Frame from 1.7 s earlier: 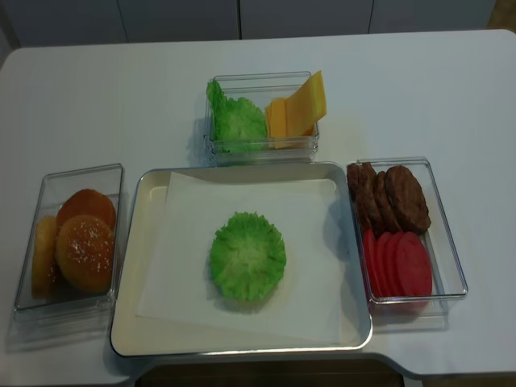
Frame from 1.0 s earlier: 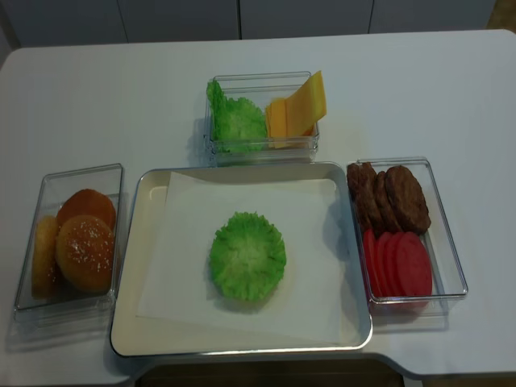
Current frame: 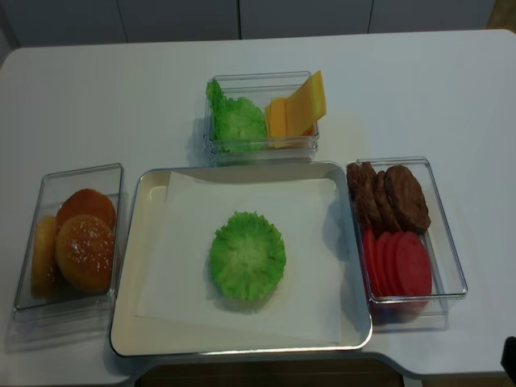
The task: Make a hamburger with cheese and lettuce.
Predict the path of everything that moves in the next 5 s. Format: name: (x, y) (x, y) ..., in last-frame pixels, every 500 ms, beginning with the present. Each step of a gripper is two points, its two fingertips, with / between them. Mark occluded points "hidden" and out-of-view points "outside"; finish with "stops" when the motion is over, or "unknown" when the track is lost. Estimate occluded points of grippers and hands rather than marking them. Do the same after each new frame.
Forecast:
black robot gripper: outside outside outside (385, 238)/(420, 239) (370, 247)/(403, 249) (358, 255)/(388, 257) (354, 258)/(384, 260) (353, 259)/(383, 261) stops

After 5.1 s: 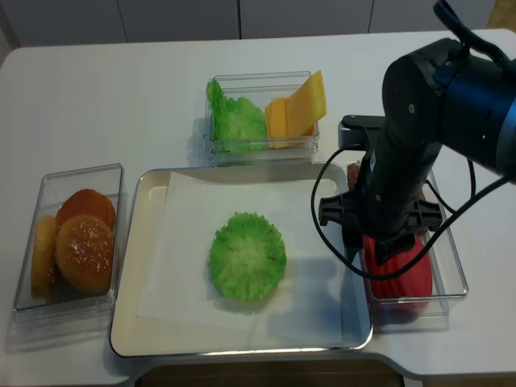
red tomato slice: (372, 263) (372, 263) (372, 263) (372, 263) (371, 258) (371, 253) (367, 227) (356, 213) (333, 213) (298, 194) (287, 200)
black robot gripper: (350, 262)/(379, 264) (348, 263)/(377, 264) (350, 264)/(377, 264) (362, 264)/(373, 264) (363, 256)/(374, 256) (364, 247)/(374, 247) (361, 219)/(371, 219) (352, 207)/(362, 207) (329, 208)/(340, 208) (296, 192)/(307, 190) (284, 198)/(294, 196)

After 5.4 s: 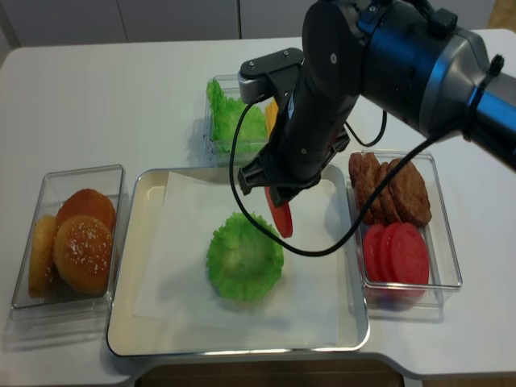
red tomato slice: (278, 205) (276, 209) (273, 213) (271, 218) (269, 224) (272, 196) (272, 206) (272, 218) (270, 220) (269, 223) (268, 224)
black robot gripper: (275, 204)/(285, 201) (273, 208)/(282, 205) (271, 212)/(280, 209) (268, 217)/(278, 214) (265, 223)/(275, 219) (268, 197)/(278, 193) (268, 208)/(278, 203) (268, 220)/(277, 214) (265, 222)/(275, 216) (264, 225)/(274, 219) (264, 226)/(273, 220)

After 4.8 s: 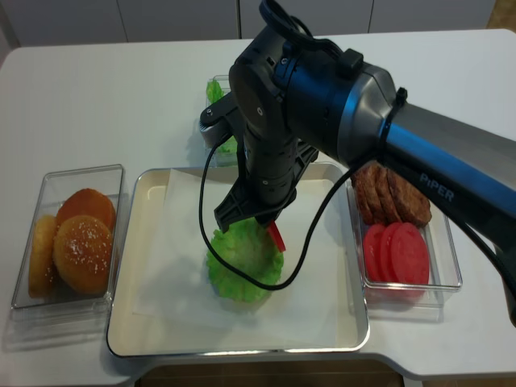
red tomato slice: (268, 224) (268, 224) (268, 225) (268, 226) (267, 229) (267, 230) (263, 235) (250, 251) stops
black robot gripper: (264, 226)/(273, 220) (264, 226)/(273, 220) (264, 227)/(273, 221) (263, 228)/(273, 222) (260, 229)/(272, 222) (257, 231)/(274, 222) (251, 236)/(277, 220) (232, 243)/(271, 218) (226, 226)/(265, 202) (231, 204)/(270, 179) (288, 179)/(329, 157)

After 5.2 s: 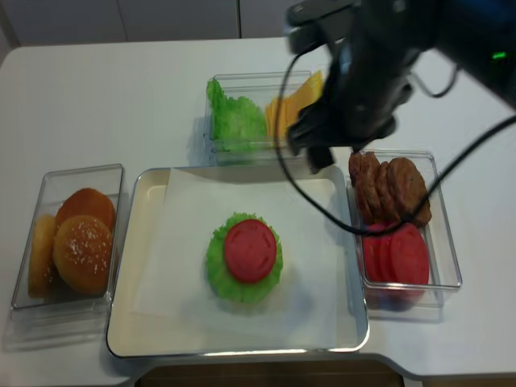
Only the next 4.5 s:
black robot gripper: (315, 171)/(357, 151) (421, 213)/(465, 194) (504, 302)/(514, 284) outside outside outside outside outside outside outside

